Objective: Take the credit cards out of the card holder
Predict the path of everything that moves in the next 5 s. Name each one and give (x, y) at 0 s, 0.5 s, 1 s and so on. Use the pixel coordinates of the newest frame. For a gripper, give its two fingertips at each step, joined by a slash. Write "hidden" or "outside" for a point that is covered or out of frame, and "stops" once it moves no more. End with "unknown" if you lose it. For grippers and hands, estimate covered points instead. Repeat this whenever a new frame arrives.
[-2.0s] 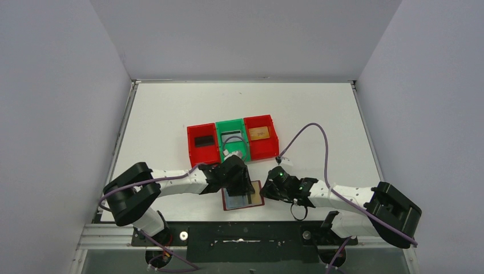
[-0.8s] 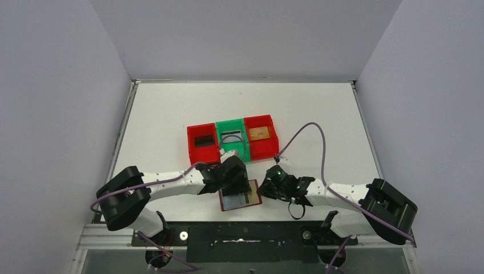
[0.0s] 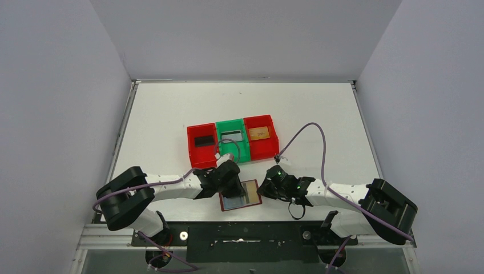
left gripper: (241, 197)/(244, 192) (238, 198)/(241, 195) (239, 198)/(242, 195) (240, 198)/(243, 195) (239, 195)/(242, 192) (238, 193)/(241, 190) (232, 191)/(237, 188) (230, 192)/(235, 189) (230, 191)/(234, 188) (231, 191)/(235, 188) (240, 194)/(244, 190)

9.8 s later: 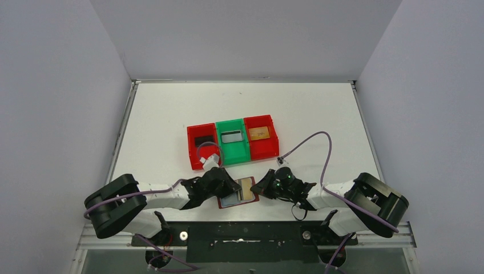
gold card with black stripe: (245, 190) (245, 190) (245, 192) (244, 194) (244, 195) (244, 195) (241, 194) (235, 187) (234, 179) (234, 173) (236, 174)
left gripper: (237, 191)/(241, 187) (236, 191)/(240, 187) (236, 192)/(239, 189) (235, 194)/(239, 190) (235, 195)/(238, 191) (236, 195)/(239, 191) (236, 193)/(238, 191) (231, 188)/(233, 186) (230, 182)/(232, 180) (230, 178)/(231, 175) (233, 178)/(234, 175)
right gripper: (250, 188)/(253, 191) (250, 188)/(253, 191) (253, 187)/(257, 191) (255, 185)/(261, 191) (253, 187)/(259, 193) (246, 192)/(251, 195) (245, 192)/(250, 195) (247, 184)/(257, 190) (253, 175)/(263, 187) (258, 168)/(268, 184) (246, 171)/(259, 183)

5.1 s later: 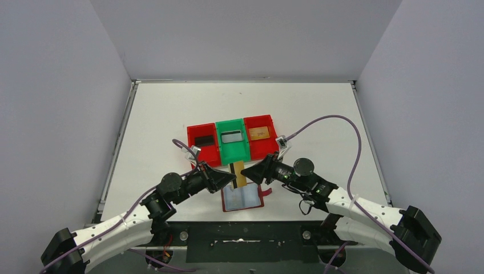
gold card with black stripe: (237, 175) (237, 174) (238, 173) (242, 171) (261, 158) (260, 140) hidden hidden hidden hidden hidden
left gripper: (234, 179)/(235, 176) (234, 178)/(235, 175) (234, 177)/(235, 174) (230, 181)/(236, 174) (215, 176)/(223, 163) (192, 158)/(183, 135) (185, 156)/(170, 130) (185, 160)/(171, 134) (185, 164)/(172, 138) stops
right gripper: (241, 172)/(256, 182) (241, 173)/(253, 180) (240, 173)/(246, 176) (244, 170)/(247, 172) (262, 158)/(264, 161) (262, 141)/(264, 144) (260, 136)/(262, 139) (258, 134)/(260, 137) (256, 132)/(258, 135) (254, 132)/(256, 135) (250, 133)/(257, 136)

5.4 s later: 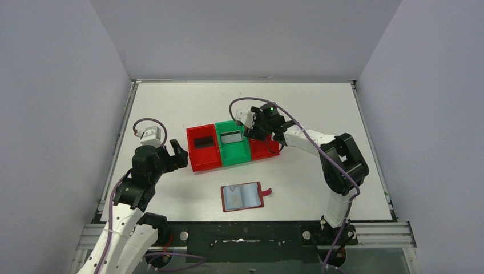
left gripper: (186, 165)/(174, 139) (186, 165)/(174, 139) (186, 164)/(173, 138) (185, 163)/(173, 138) (185, 163)/(173, 138) (185, 163)/(173, 138) (185, 163)/(173, 138) (187, 164)/(175, 139) (211, 172)/(194, 148) (229, 181)/(210, 158) (235, 187)/(218, 165)
right gripper: (247, 134)/(258, 138) (246, 131)/(254, 149) (236, 155)/(237, 179) (225, 170)/(225, 192) (219, 176)/(220, 194) (217, 178)/(217, 193) (213, 180)/(215, 192) (212, 181)/(215, 191) (229, 183)/(233, 190) (236, 184)/(241, 190) (237, 185)/(242, 190)

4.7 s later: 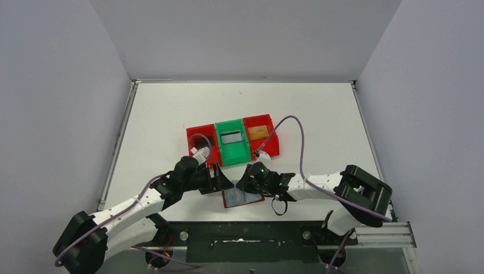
left gripper: (234, 186)/(216, 163) (236, 188)/(220, 166) (237, 191)/(221, 169) (237, 195)/(222, 172) (237, 191)/(223, 170) (235, 191)/(222, 170) (244, 189)/(232, 166) (250, 188)/(238, 163) (247, 187)/(234, 163) (236, 181)/(220, 161) (234, 179)/(215, 160)
right gripper: (236, 185)/(241, 190) (237, 185)/(243, 190) (237, 185)/(243, 190) (237, 184)/(243, 189) (241, 183)/(246, 189) (235, 174)/(240, 186) (252, 179)/(255, 189) (262, 182)/(264, 189) (261, 181)/(264, 189) (254, 182)/(259, 190) (250, 185)/(254, 193)

